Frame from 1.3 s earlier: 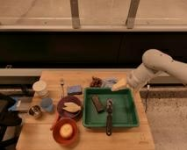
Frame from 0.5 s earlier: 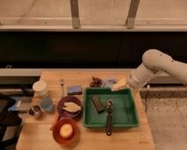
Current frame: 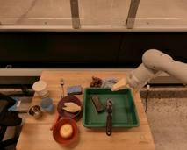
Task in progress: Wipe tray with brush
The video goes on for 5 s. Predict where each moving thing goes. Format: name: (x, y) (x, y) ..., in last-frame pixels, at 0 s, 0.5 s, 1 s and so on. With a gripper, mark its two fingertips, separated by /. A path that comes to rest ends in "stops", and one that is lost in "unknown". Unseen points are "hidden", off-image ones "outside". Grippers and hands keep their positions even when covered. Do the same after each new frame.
robot's right gripper: (115, 90)/(133, 95) (115, 90)/(133, 95) (115, 90)/(133, 94) (106, 89)/(127, 88) (108, 94)/(129, 94) (107, 101)/(127, 102) (104, 107)/(124, 108) (101, 105)/(120, 107) (101, 103)/(120, 105) (103, 104)/(118, 106) (109, 106)/(113, 106)

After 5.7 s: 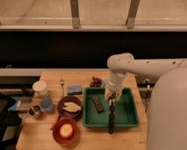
black-handled brush: (112, 113) (116, 114) (117, 118) (114, 114) (118, 115) (123, 117) (122, 115) (111, 115) (112, 117) (122, 114) (115, 112)
green tray: (110, 107) (110, 107) (110, 107) (111, 107) (111, 106) (112, 106) (111, 105) (107, 103) stops
dark rectangular bar: (98, 104) (98, 104) (98, 104) (98, 104) (98, 104) (98, 104) (98, 102) (95, 100) stops
robot's right gripper: (112, 99)/(114, 99) (117, 100)/(119, 100) (118, 104)/(119, 104) (117, 101)/(118, 101) (111, 103)/(112, 103) (123, 106)/(124, 106) (121, 101)/(123, 101) (108, 102)/(109, 102) (112, 105)/(114, 105) (124, 103)/(125, 103) (114, 98)/(115, 98)

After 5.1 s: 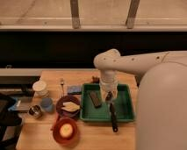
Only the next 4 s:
black-handled brush: (112, 111) (110, 118) (114, 117) (117, 114) (116, 119) (118, 118) (117, 113) (116, 112) (119, 111)
green tray: (107, 103) (107, 103) (107, 102) (107, 99) (106, 98) stops
dark rectangular bar: (95, 100) (95, 100) (95, 98) (94, 97) stops
robot's right gripper: (111, 99)/(112, 98) (105, 106)/(106, 106) (113, 106)/(115, 105) (112, 98)/(114, 98) (107, 105)/(109, 105) (119, 108)/(120, 107) (117, 100)/(118, 100) (114, 105)/(115, 104) (120, 101)/(121, 101)

